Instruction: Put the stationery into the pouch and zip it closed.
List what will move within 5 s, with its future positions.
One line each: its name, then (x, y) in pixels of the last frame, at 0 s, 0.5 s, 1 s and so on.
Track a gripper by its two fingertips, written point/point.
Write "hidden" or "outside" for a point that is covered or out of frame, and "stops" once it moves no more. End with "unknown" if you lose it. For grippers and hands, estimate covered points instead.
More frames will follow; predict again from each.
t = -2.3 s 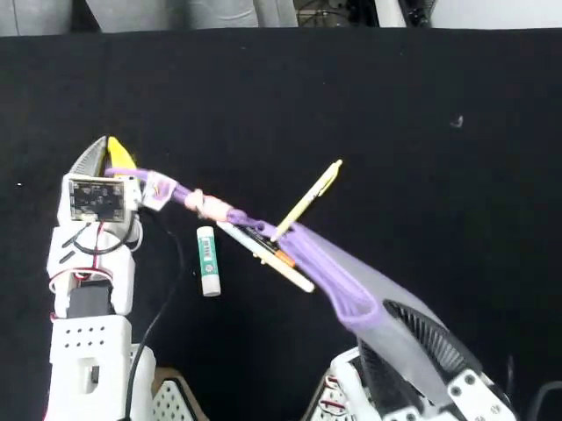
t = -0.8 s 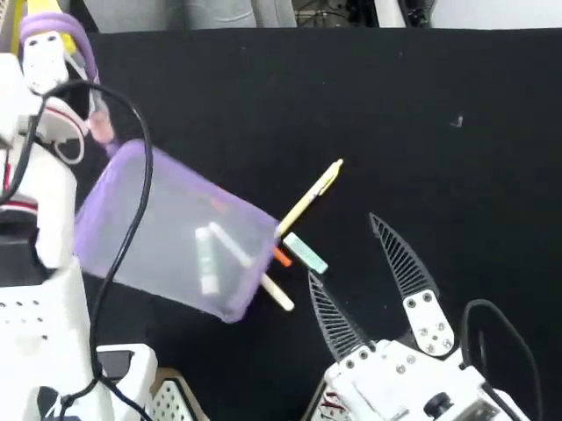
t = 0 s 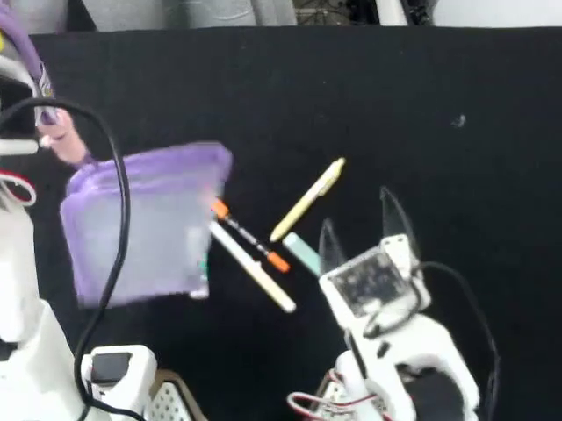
purple mesh zipper pouch: (140, 225) (115, 248) (89, 272) (85, 282) (89, 276) (99, 259) (118, 237) (125, 234) (130, 236) (140, 240) (142, 246)
mint green eraser: (306, 253) (306, 253) (306, 253) hidden hidden hidden hidden hidden (218, 103) (199, 121) (174, 142)
left gripper: outside outside (19, 34)/(29, 34) (23, 49)/(32, 49) (18, 40)/(28, 40) (12, 24)/(21, 24) outside outside outside outside outside
right gripper: (328, 219)/(384, 187) (311, 234)/(359, 204) (294, 250)/(334, 221) (289, 259)/(324, 233) (292, 260)/(316, 240) (298, 242)/(314, 229) (304, 203)/(321, 192) (270, 156)/(292, 147) (226, 107)/(254, 100) (192, 113)/(222, 103) (160, 146)/(187, 122)

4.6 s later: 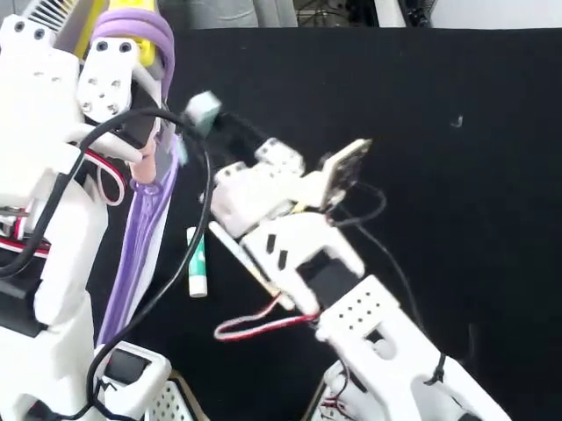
purple mesh zipper pouch: (142, 241) (143, 246) (145, 246) (151, 251) (141, 259) (103, 259) (103, 259) (100, 261) (136, 251) (148, 292) (143, 310)
mint green eraser: (193, 127) (174, 142) hidden hidden hidden hidden hidden hidden hidden (173, 342) (170, 338)
orange and black marker: hidden hidden hidden (245, 229) (245, 229) (245, 229) hidden hidden (249, 226) (269, 189) (288, 123)
green and white glue stick: (197, 262) (197, 262) (197, 262) (197, 262) (197, 262) (197, 262) (197, 262) (197, 262) (199, 262) (206, 262) (209, 261)
left gripper: outside outside outside outside outside outside outside (0, 0)/(7, 0) outside (0, 186)/(0, 215) (0, 169)/(0, 189)
right gripper: (187, 122)/(216, 111) (157, 147)/(184, 124) (146, 154)/(187, 128) (173, 147)/(226, 117) (220, 139)/(262, 117) (234, 160)/(273, 145) (207, 209)/(241, 186) (204, 211)/(233, 189) (214, 200)/(234, 187) (248, 151)/(265, 145) (272, 71)/(292, 66)

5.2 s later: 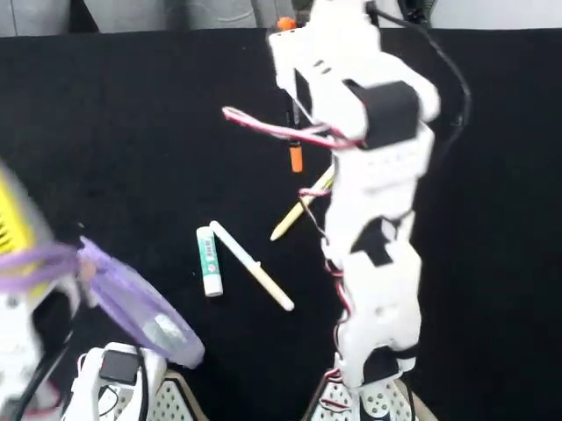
purple mesh zipper pouch: (140, 305) (133, 309) (135, 306) (137, 304) (136, 302) (137, 301) (139, 294) (139, 292) (138, 295) stops
mint green eraser: (168, 335) (158, 340) (162, 337) (165, 333) (164, 330) (164, 328) stops
orange and black marker: (292, 95) (278, 89) (251, 147) (224, 204) (188, 248) (197, 275) (184, 307) (146, 307) (158, 318) (170, 329) hidden
left gripper: (0, 158)/(0, 172) (0, 228)/(0, 253) (0, 235)/(0, 262) (0, 242)/(0, 272) (0, 221)/(0, 247) (0, 218)/(0, 243) (0, 184)/(0, 203) (0, 210)/(0, 235) (0, 223)/(0, 248) (0, 236)/(0, 261) (0, 209)/(0, 230)
right gripper: (277, 35)/(298, 30) (261, 17)/(290, 7) (235, 94)/(261, 76) (209, 171)/(233, 146) (170, 239)/(188, 208) (181, 276)/(197, 241) (169, 316)/(178, 277) (121, 315)/(128, 276) (202, 243)/(235, 211) (284, 172)/(343, 145) (321, 147)/(384, 139)

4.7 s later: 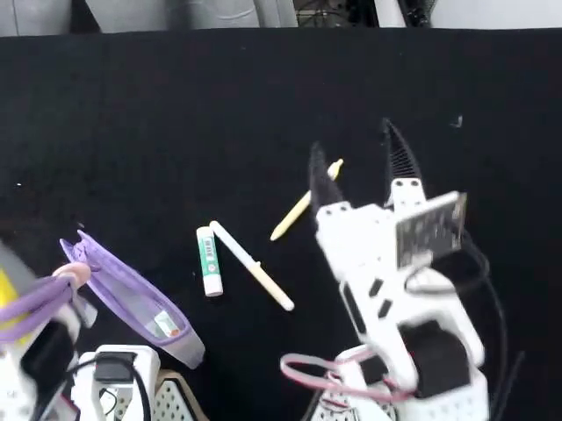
purple mesh zipper pouch: (137, 300) (141, 296) (144, 295) (144, 296) (144, 296) (144, 296) (144, 296) (144, 295) (146, 293) (148, 291) (152, 288)
mint green eraser: (165, 326) (165, 323) (165, 322) (165, 322) (165, 322) (165, 322) (165, 322) (165, 321) (167, 319) (170, 315) (178, 309)
yellow click pen: (307, 200) (307, 200) (307, 200) (307, 200) (310, 191) (314, 161) (310, 117) (275, 163) (233, 222) (199, 273) (195, 288)
left gripper: (0, 241)/(0, 266) (0, 188)/(0, 206) (0, 153)/(0, 165) (0, 145)/(0, 154) (0, 144)/(0, 153) (0, 144)/(0, 153) (0, 144)/(0, 153) (0, 144)/(0, 153) (0, 144)/(0, 153) (0, 147)/(0, 158) (0, 166)/(0, 181)
right gripper: (316, 143)/(385, 119) (325, 150)/(383, 151) (322, 162)/(364, 178) (325, 163)/(351, 180) (337, 154)/(349, 166) (343, 119)/(357, 130) (338, 68)/(357, 73) (297, 114)/(321, 103) (247, 191)/(264, 173) (208, 250)/(223, 225) (216, 243)/(244, 207)

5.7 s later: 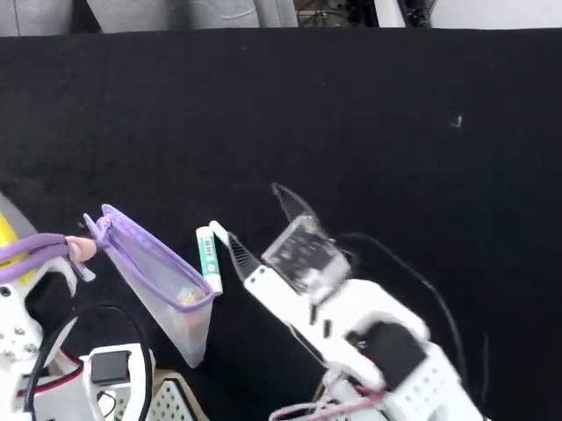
purple mesh zipper pouch: (158, 282) (157, 283) (157, 283) (157, 283) (159, 282) (151, 289) (144, 295) stops
mint green eraser: (188, 300) (187, 300) (186, 301) (187, 301) (188, 300) (177, 310) (165, 320) (175, 310) (165, 320) (165, 320) (169, 317)
yellow click pen: (191, 309) (190, 310) (189, 311) (189, 310) (191, 309) (184, 316) (178, 323) stops
white and cream pen: (252, 266) (252, 266) (252, 266) (252, 266) (252, 266) (252, 264) (251, 262) (260, 229) (245, 180) (246, 210) (212, 252)
left gripper: (0, 191)/(0, 212) (0, 196)/(0, 217) (0, 201)/(0, 222) (0, 194)/(0, 214) (0, 178)/(0, 196) (0, 177)/(0, 195) (0, 176)/(0, 194) (0, 198)/(0, 219) (0, 232)/(0, 257) (0, 221)/(0, 243) (0, 220)/(0, 242)
right gripper: (228, 232)/(273, 183) (225, 235)/(263, 197) (222, 238)/(253, 211) (218, 240)/(245, 220) (215, 241)/(238, 225) (217, 240)/(235, 227) (219, 239)/(232, 229) (231, 199)/(246, 189) (213, 147)/(234, 132) (223, 203)/(249, 178) (192, 248)/(209, 220)

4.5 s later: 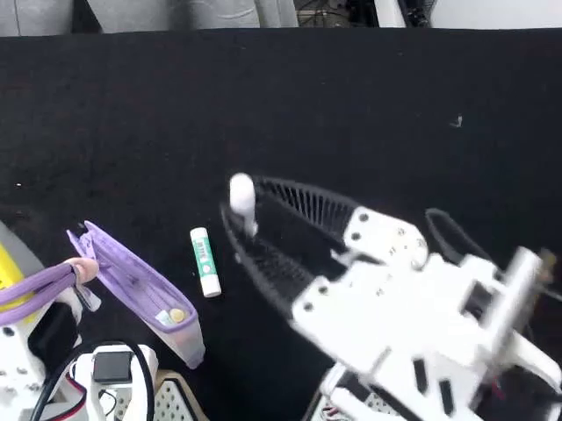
purple mesh zipper pouch: (142, 295) (145, 293) (148, 291) (148, 291) (148, 291) (147, 291) (147, 292) (146, 292) (141, 296) (130, 309) (130, 309)
yellow click pen: (179, 323) (181, 321) (183, 319) (184, 319) (185, 319) (186, 319) (186, 319) (186, 319) (179, 324) (160, 340) (160, 340)
white and cream pen: (246, 210) (212, 252) (179, 294) (178, 303) (177, 313) (176, 320) (176, 320) (175, 320) (169, 325) (155, 339) (155, 339)
left gripper: (0, 221)/(0, 243) (0, 220)/(0, 242) (0, 219)/(0, 241) (0, 219)/(0, 241) (0, 219)/(0, 241) (0, 220)/(0, 242) (0, 222)/(0, 245) (0, 218)/(0, 239) (0, 210)/(0, 228) stops
right gripper: (223, 203)/(249, 178) (192, 248)/(209, 220) (161, 293)/(170, 261) (179, 271)/(202, 227) (197, 250)/(233, 192) (217, 226)/(262, 167) (237, 204)/(272, 182) (215, 215)/(249, 194) (188, 240)/(220, 220) (185, 250)/(215, 232) (190, 248)/(212, 236)

